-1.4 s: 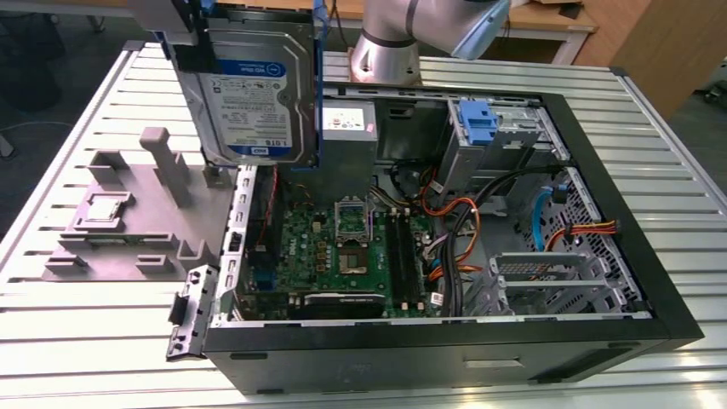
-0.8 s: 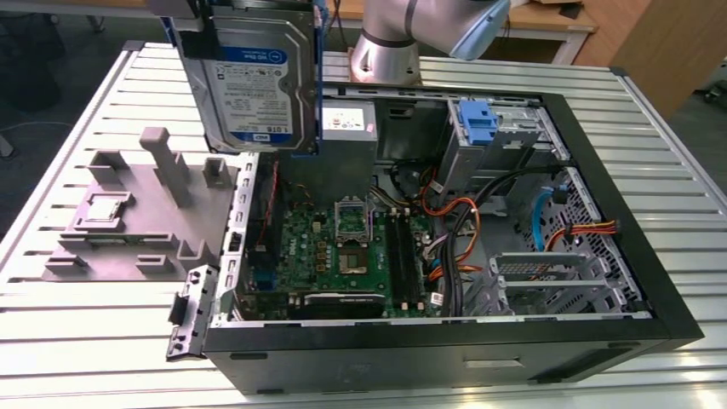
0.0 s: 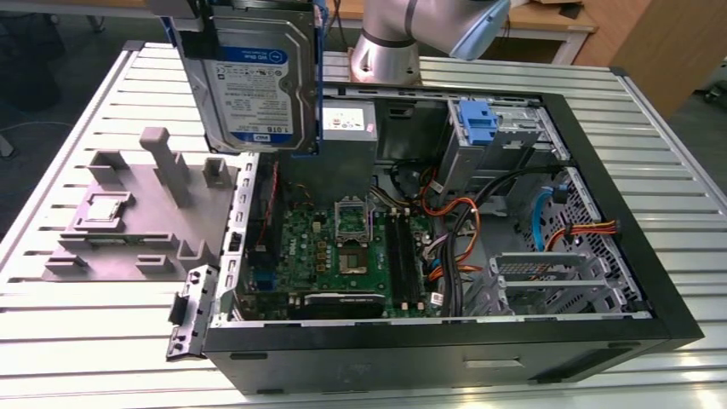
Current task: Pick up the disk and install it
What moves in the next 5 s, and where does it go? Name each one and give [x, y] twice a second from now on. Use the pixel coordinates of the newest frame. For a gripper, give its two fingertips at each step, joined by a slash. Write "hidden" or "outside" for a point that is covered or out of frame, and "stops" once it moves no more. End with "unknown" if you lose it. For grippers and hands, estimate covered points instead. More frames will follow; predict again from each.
hard disk in blue caddy: [254, 78] [257, 79] [259, 79] [261, 79] [263, 79] [267, 80] [272, 80] [276, 80] [281, 80] [287, 80] [293, 80]
gripper: [215, 39]/[208, 59] [215, 40]/[207, 60] [215, 40]/[207, 60] [220, 40]/[213, 60] [224, 40]/[217, 60] [227, 40]/[220, 60] [230, 41]/[224, 60] [238, 41]/[232, 60] [242, 41]/[236, 61] [246, 41]/[241, 61] [251, 41]/[246, 61]

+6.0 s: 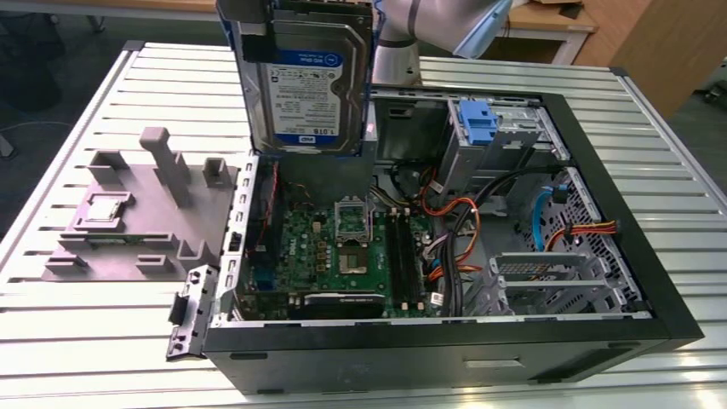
hard disk in blue caddy: [304, 81] [306, 81] [308, 81] [310, 81] [312, 81] [315, 81] [317, 81] [318, 81] [321, 82] stops
gripper: [268, 42]/[264, 62] [270, 42]/[266, 62] [272, 42]/[268, 62] [274, 42]/[270, 62] [277, 42]/[273, 62] [279, 42]/[275, 62] [281, 43]/[277, 62] [283, 43]/[280, 62] [285, 43]/[282, 62] stops

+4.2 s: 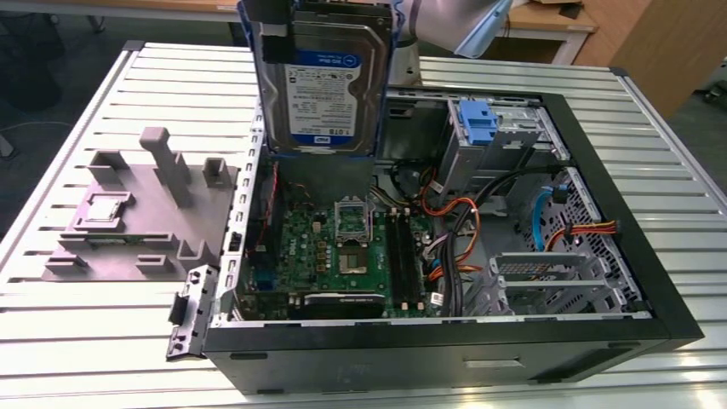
hard disk in blue caddy: [321, 82] [323, 82] [325, 82] [328, 82] [331, 82] [338, 82] [346, 82] [353, 82] [356, 82] stops
gripper: [286, 43]/[282, 62] [288, 43]/[285, 62] [290, 43]/[287, 62] [292, 43]/[289, 62] [294, 43]/[291, 62] [296, 43]/[293, 62] [298, 43]/[295, 63] [319, 44]/[317, 63] [321, 44]/[319, 63] stops

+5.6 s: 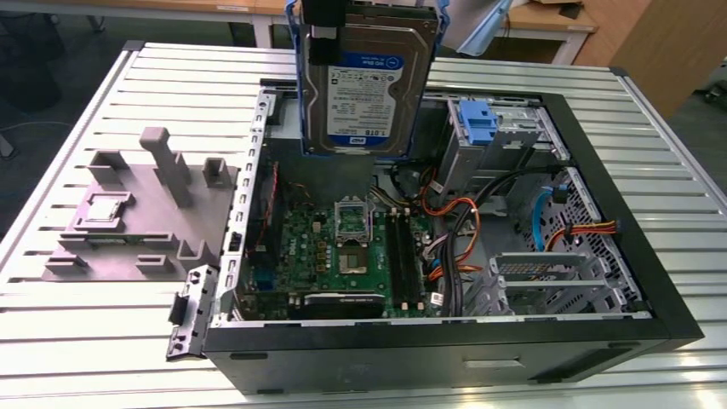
hard disk in blue caddy: [361, 83] [364, 83] [366, 83] [368, 83] [369, 83] [371, 83] [373, 83] [375, 83] stops
gripper: [327, 44]/[326, 64] [329, 44]/[328, 64] [331, 44]/[330, 64] [333, 45]/[332, 64] [335, 45]/[334, 64] [337, 45]/[336, 64] [339, 45]/[338, 64] [340, 45]/[340, 64] [342, 45]/[342, 64] stops

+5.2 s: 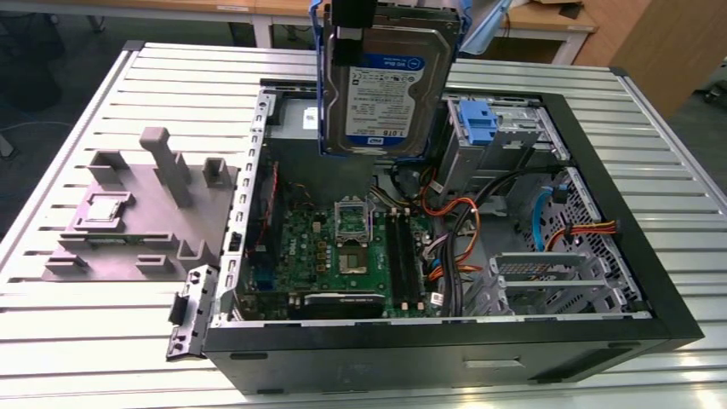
hard disk in blue caddy: [382, 83] [384, 84] [386, 84] [388, 84] [389, 84] [391, 84] [393, 84] [395, 84] [397, 84] stops
gripper: [348, 45]/[348, 64] [350, 45]/[350, 64] [352, 45]/[352, 64] [354, 45]/[354, 65] [356, 45]/[356, 65] [358, 46]/[358, 65] [360, 46]/[360, 65] [361, 46]/[362, 65] [363, 46]/[364, 65] stops

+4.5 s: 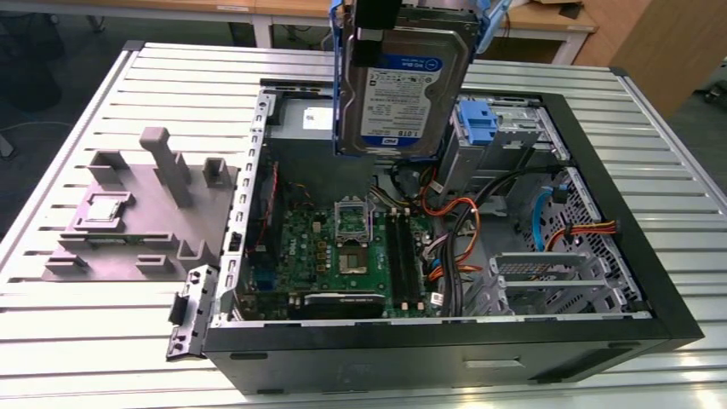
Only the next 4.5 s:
hard disk in blue caddy: [399, 84] [401, 84] [403, 84] [405, 84] [407, 85] [409, 85] [411, 85] [413, 85] stops
gripper: [365, 46]/[366, 65] [367, 46]/[369, 65] [369, 46]/[371, 65] [371, 46]/[373, 65] [373, 46]/[375, 65] [376, 46]/[378, 65] [378, 46]/[380, 65] [380, 46]/[382, 65] stops

